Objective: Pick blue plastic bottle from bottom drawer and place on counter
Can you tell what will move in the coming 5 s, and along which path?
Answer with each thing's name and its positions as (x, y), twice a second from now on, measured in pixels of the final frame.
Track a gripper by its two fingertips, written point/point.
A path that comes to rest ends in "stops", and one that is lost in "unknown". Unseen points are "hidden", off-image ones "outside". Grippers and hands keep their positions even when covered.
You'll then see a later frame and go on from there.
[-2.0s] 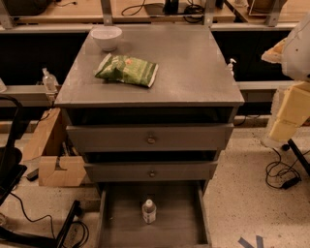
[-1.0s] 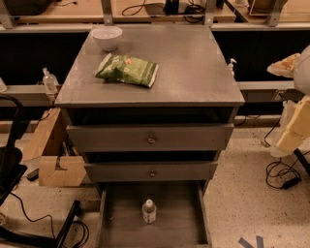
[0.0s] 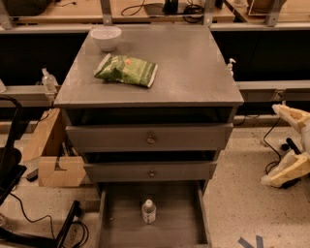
robot gripper: (273, 107)/(262, 182) (267, 117)/(258, 192) (257, 125)/(250, 196) (239, 141)/(231, 205) (221, 157)/(213, 214) (207, 169)/(197, 221) (199, 172)/(189, 222) (182, 182)/(173, 228) (173, 189)/(164, 233) (170, 188)/(162, 232) (161, 188)/(154, 231)

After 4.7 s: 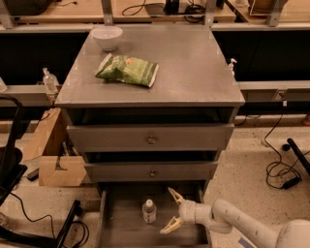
clear plastic bottle with white cap: (149, 212) (149, 212) (149, 212) (146, 214) (145, 215) (144, 216) (148, 214) (154, 211) (160, 208) (165, 205) (168, 199)
robot gripper: (169, 188)/(161, 232) (157, 188)/(151, 231) (149, 188)/(144, 231) (141, 196)/(138, 224) (137, 201)/(136, 220) (136, 203)/(135, 219) (140, 202)/(139, 219) (146, 199)/(144, 216) (151, 194)/(149, 212) (156, 190)/(153, 207) (159, 182)/(155, 200)

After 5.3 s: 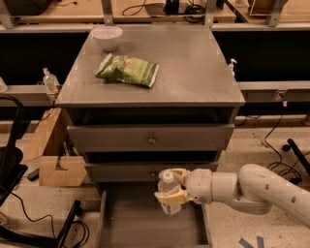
clear plastic bottle with white cap: (170, 194) (180, 170) (195, 135) (200, 122) (204, 98) (208, 69) (199, 57) (191, 40) (194, 21) (191, 22) (187, 21)
robot gripper: (159, 175)/(155, 194) (171, 149)/(163, 168) (187, 112)/(176, 130) (194, 99)/(182, 115) (198, 75)/(186, 90) (200, 47)/(189, 59) (192, 37)/(182, 46) (185, 23)/(176, 29) (189, 3)/(181, 8) (185, 3)/(177, 8) (182, 4)/(174, 8)

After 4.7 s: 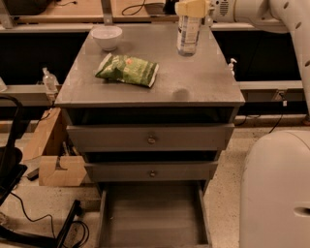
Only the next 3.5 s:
clear plastic bottle with white cap: (190, 22) (186, 21) (183, 20) (187, 27) (188, 30) stops
robot gripper: (184, 3)/(176, 8) (180, 4)/(172, 8) (177, 4)/(169, 8) (184, 9)/(175, 14) (185, 13)/(177, 18) (184, 17)/(176, 21) stops

